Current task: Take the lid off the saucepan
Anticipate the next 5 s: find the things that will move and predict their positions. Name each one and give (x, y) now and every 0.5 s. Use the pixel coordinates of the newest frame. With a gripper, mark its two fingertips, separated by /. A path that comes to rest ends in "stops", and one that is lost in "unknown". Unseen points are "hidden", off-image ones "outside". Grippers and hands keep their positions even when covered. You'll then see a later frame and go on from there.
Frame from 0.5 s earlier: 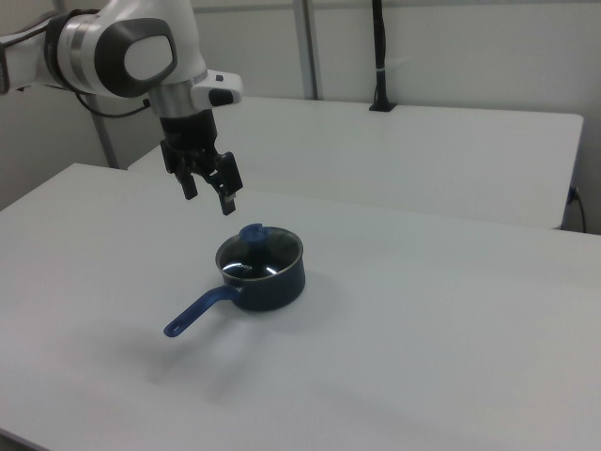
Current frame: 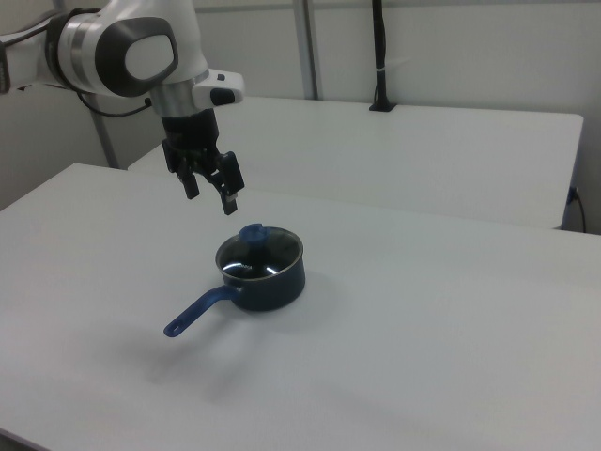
gripper: (232, 211)/(197, 198) (232, 211)/(198, 197) (235, 207)/(200, 193) (256, 210)/(223, 195) (276, 222)/(244, 208) (269, 233)/(238, 219) (272, 234)/(241, 221) (271, 234)/(242, 222) (271, 234)/(241, 226) (269, 235)/(244, 229) (265, 239)/(239, 233)

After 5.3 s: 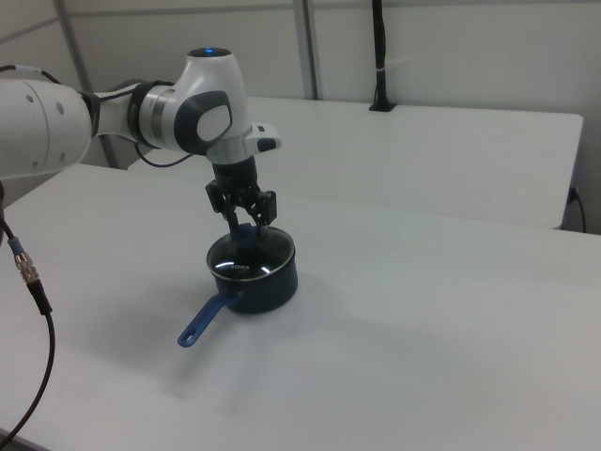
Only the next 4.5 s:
glass lid with blue knob: (251, 252) (270, 254) (288, 278) (307, 314) (326, 350) (331, 364) stops
gripper: (263, 238)/(238, 232) (274, 236)/(249, 230) (325, 251)/(296, 246) (352, 299)/(319, 294) (347, 334)/(313, 329) (348, 344)/(314, 340) (353, 345)/(311, 341) (348, 309)/(300, 301) (258, 239)/(216, 229) (210, 225)/(172, 218)

